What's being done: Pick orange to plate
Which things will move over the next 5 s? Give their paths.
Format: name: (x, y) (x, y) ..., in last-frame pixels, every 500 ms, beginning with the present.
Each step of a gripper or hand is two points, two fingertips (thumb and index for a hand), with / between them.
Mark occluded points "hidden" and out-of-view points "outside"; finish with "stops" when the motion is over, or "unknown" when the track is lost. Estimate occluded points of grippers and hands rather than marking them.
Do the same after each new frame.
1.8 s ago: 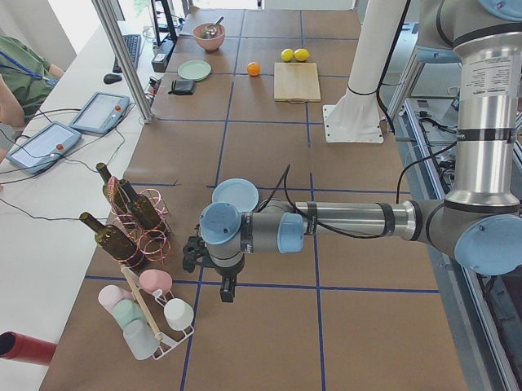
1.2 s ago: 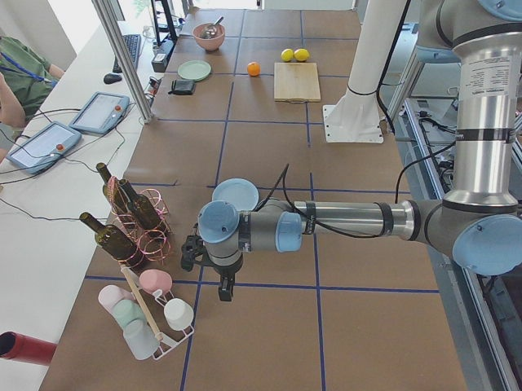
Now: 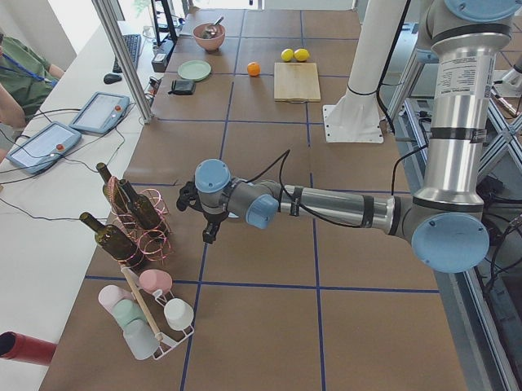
light blue plate: (236, 196) (236, 196) (236, 196) (236, 196) (236, 196) (235, 189) (234, 162) (232, 136) (237, 121) (246, 115) (246, 117)
hand on the left: outside outside (24, 63)/(32, 68) (44, 63)/(51, 68) (65, 63)/(71, 68) (77, 66)/(83, 70) (64, 75)/(70, 78) (52, 85)/(57, 87) (47, 89)/(52, 90) stops
robot's left gripper: (212, 239)/(223, 215) (222, 228)/(226, 207) (231, 230)/(232, 209) (236, 227)/(237, 209) (237, 222)/(237, 215) (241, 212)/(241, 211) (231, 190)/(231, 190) (227, 148)/(227, 148) (246, 127)/(246, 127) (252, 126)/(252, 125) (254, 131)/(251, 125)

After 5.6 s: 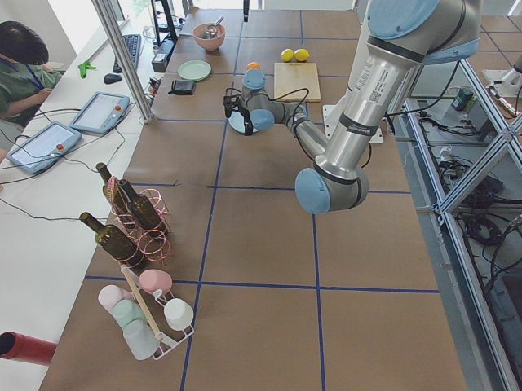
orange: (254, 69) (254, 69) (254, 69) (254, 69) (254, 69) (254, 69) (252, 70) (246, 71) (246, 80) (248, 94) (248, 103)
hand on the right: outside outside (55, 77)/(62, 76) (56, 78)/(62, 76) (56, 78)/(63, 77) (57, 78)/(63, 77) (56, 78)/(61, 76) (43, 49)/(43, 43) (37, 37)/(35, 30) (37, 39)/(35, 32) (45, 51)/(46, 47)
robot's left gripper: (247, 135)/(245, 117) (240, 138)/(238, 121) (240, 149)/(239, 132) (236, 158)/(234, 140) (235, 162)/(233, 144) (235, 163)/(234, 145) (235, 164)/(233, 146) (227, 166)/(227, 148) (212, 184)/(216, 166) (210, 213)/(218, 193) (211, 226)/(220, 205)
robot's right gripper: (247, 23)/(248, 18) (247, 46)/(249, 39) (251, 61)/(252, 53) (256, 69)/(256, 60) (256, 73)/(256, 65) (255, 74)/(255, 65) (253, 73)/(253, 66) (248, 73)/(248, 67) (246, 82)/(246, 76) (249, 101)/(249, 93) (249, 117)/(249, 108)

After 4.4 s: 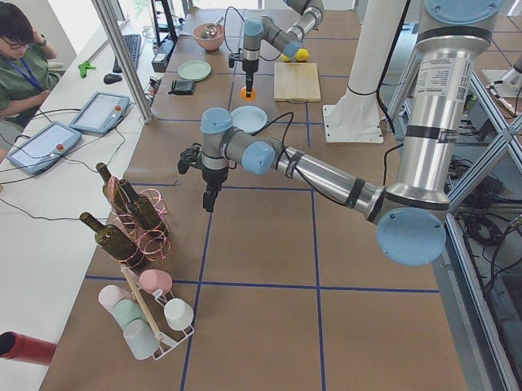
orange: (248, 93) (248, 102) (247, 111) (247, 117) stops
hand on the left: (48, 90)/(54, 92) (51, 83)/(57, 85) (54, 75)/(60, 77) (44, 60)/(52, 61) (30, 49)/(38, 48) (40, 62)/(47, 62) (49, 74)/(56, 76) (37, 82)/(42, 85) (22, 87)/(27, 91) (17, 87)/(21, 91) (18, 83)/(21, 88)
hand on the right: (36, 37)/(33, 30) (44, 49)/(45, 45) (52, 61)/(57, 61) (58, 70)/(64, 71) (58, 72)/(64, 72) (57, 73)/(64, 73) (56, 73)/(64, 73) (38, 62)/(46, 62) (22, 52)/(29, 52) outside outside
robot's left gripper: (210, 210)/(218, 191) (211, 225)/(220, 204) (212, 228)/(221, 208) (211, 231)/(220, 210) (209, 240)/(218, 218) (216, 266)/(227, 240) (231, 286)/(242, 258) stops
robot's right gripper: (249, 98)/(249, 90) (249, 116)/(250, 107) (247, 122)/(248, 111) (244, 114)/(245, 103) (241, 73)/(240, 62) (238, 29)/(235, 21) (242, 12)/(238, 5) (248, 4)/outside (256, 2)/outside stops

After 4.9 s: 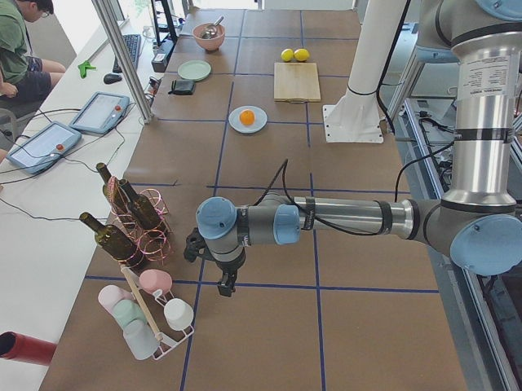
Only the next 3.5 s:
hand on the left: (13, 87)/(17, 91) (35, 70)/(34, 77) outside outside outside outside outside outside

